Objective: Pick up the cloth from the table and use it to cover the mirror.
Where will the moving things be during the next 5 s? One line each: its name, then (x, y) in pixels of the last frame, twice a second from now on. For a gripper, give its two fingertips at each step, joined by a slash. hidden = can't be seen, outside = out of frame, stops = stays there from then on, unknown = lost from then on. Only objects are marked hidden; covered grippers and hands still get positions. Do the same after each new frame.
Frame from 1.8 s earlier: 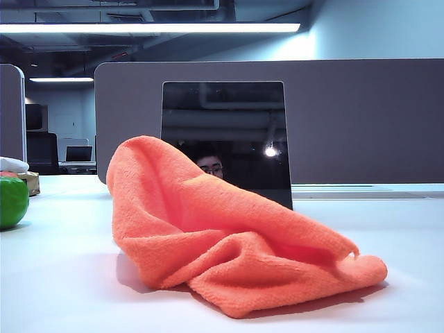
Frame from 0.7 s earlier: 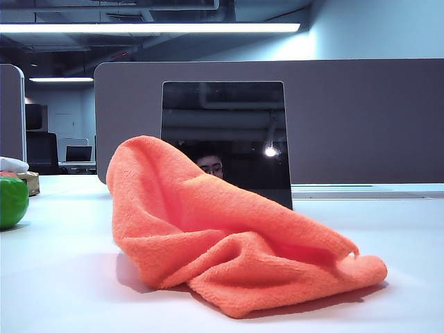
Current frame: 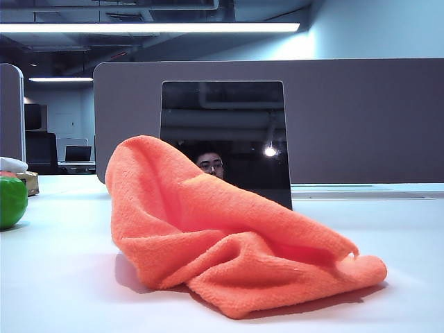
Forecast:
orange cloth: (228, 233) (228, 233) (228, 233) (228, 233) (228, 233) (223, 233) (219, 233) (244, 227) (298, 202) (333, 182) (338, 209)
robot's left gripper: outside outside (91, 110)/(93, 108) (111, 126)/(121, 122) (111, 126)/(121, 122) (111, 126)/(121, 122) (111, 126)/(122, 122) (111, 126)/(121, 122) (118, 122)/(133, 110) (155, 112)/(158, 82) (182, 195)/(186, 165)
robot's right gripper: outside outside outside (335, 103)/(346, 118) (313, 190)/(329, 198) (288, 239)/(307, 240) (278, 277)/(295, 275) (266, 157)/(268, 158) (300, 40)/(302, 41) outside/(350, 1) (439, 86)/(439, 87)

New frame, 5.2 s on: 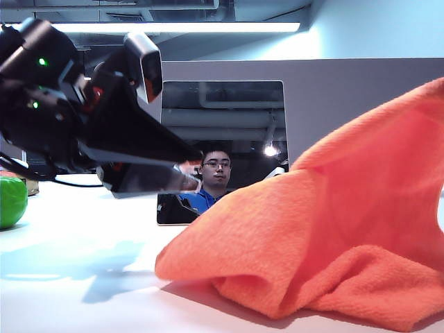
orange cloth: (340, 225) (371, 234) (373, 231) (373, 229) (373, 229) (374, 229) (374, 229) (374, 222) (373, 222) (373, 230) (373, 232)
robot's left gripper: (198, 187)/(200, 160) (222, 188)/(226, 162) (233, 225)/(243, 193) (239, 214)/(250, 185) (253, 236)/(269, 202) (265, 238)/(280, 201) (286, 212)/(287, 210) (296, 118)/(296, 116) (295, 117)/(296, 115) (280, 192)/(282, 189) (267, 216)/(272, 211)

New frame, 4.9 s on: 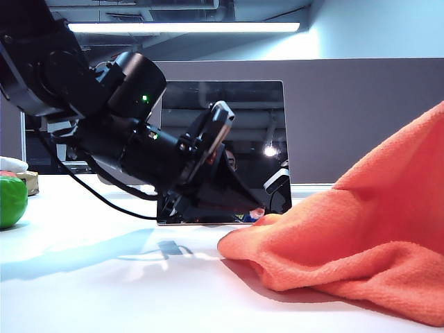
robot's left gripper: (270, 210)/(272, 207) (273, 218)/(286, 205) (278, 218)/(295, 198) (287, 224)/(302, 203) (297, 221)/(309, 195) (274, 210)/(289, 173) (255, 217)/(278, 186) (263, 219)/(286, 190) (275, 218)/(299, 188) (270, 235)/(295, 206) (284, 237)/(309, 207)

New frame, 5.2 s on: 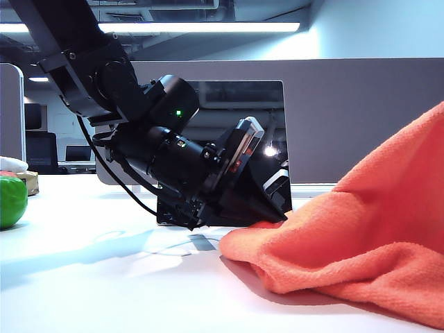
orange cloth: (373, 232) (373, 227) (335, 159) (289, 107) (265, 86) (246, 77) (232, 74) (223, 83) (227, 98) (228, 111) (226, 119)
robot's left gripper: (290, 229)/(299, 218) (297, 210)/(299, 207) (278, 107)/(280, 105) (190, 36)/(192, 35) (159, 32)/(161, 31) (144, 11)/(147, 10) outside (126, 16)/(129, 16) (146, 42)/(148, 41) (142, 49)/(144, 48) (145, 59)/(147, 59)
robot's right gripper: outside outside (389, 33)/(390, 33) outside outside outside outside outside (307, 26)/(309, 25) (307, 35)/(309, 34) (300, 47)/(302, 46)

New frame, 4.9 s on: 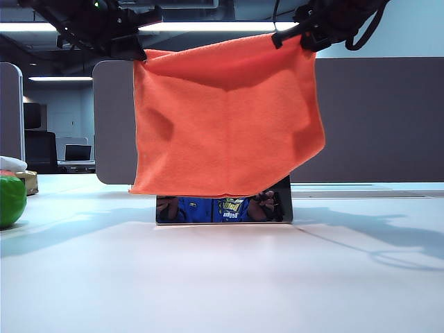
orange cloth: (226, 119) (224, 121) (220, 121) (227, 132) (226, 135) (223, 135) (223, 134) (219, 137) (221, 136) (226, 132) (219, 139)
robot's left gripper: (144, 57)/(146, 57) (148, 65)/(150, 65) (143, 57)/(146, 56) (149, 74)/(152, 73) (147, 84)/(150, 83) (146, 91)/(148, 91) (145, 83)/(147, 83) (133, 84)/(160, 81) (132, 84)/(163, 81) (131, 91)/(162, 87) (129, 97)/(163, 94)
robot's right gripper: (301, 45)/(303, 44) (296, 50)/(298, 49) (293, 58)/(295, 57) (311, 70)/(313, 69) (307, 78)/(309, 77) (304, 79)/(306, 78) (302, 71)/(305, 69) (299, 85)/(314, 78) (296, 70)/(314, 62) (306, 47)/(331, 37) (305, 61)/(332, 49)

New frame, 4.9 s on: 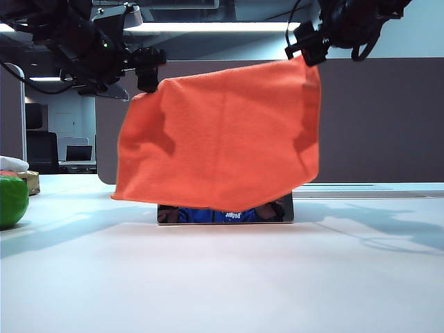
orange cloth: (220, 138) (215, 146) (221, 143) (218, 152) stops
robot's left gripper: (130, 96)/(163, 93) (118, 86)/(161, 82) (106, 47)/(150, 42) (105, 58)/(150, 53) (105, 64)/(150, 60) (104, 64)/(149, 60) (100, 30)/(105, 30) outside outside outside outside
robot's right gripper: (306, 56)/(332, 45) (298, 84)/(330, 69) (296, 86)/(328, 71) (291, 84)/(318, 73) (296, 84)/(308, 79) (314, 61)/(332, 53) outside outside outside outside outside

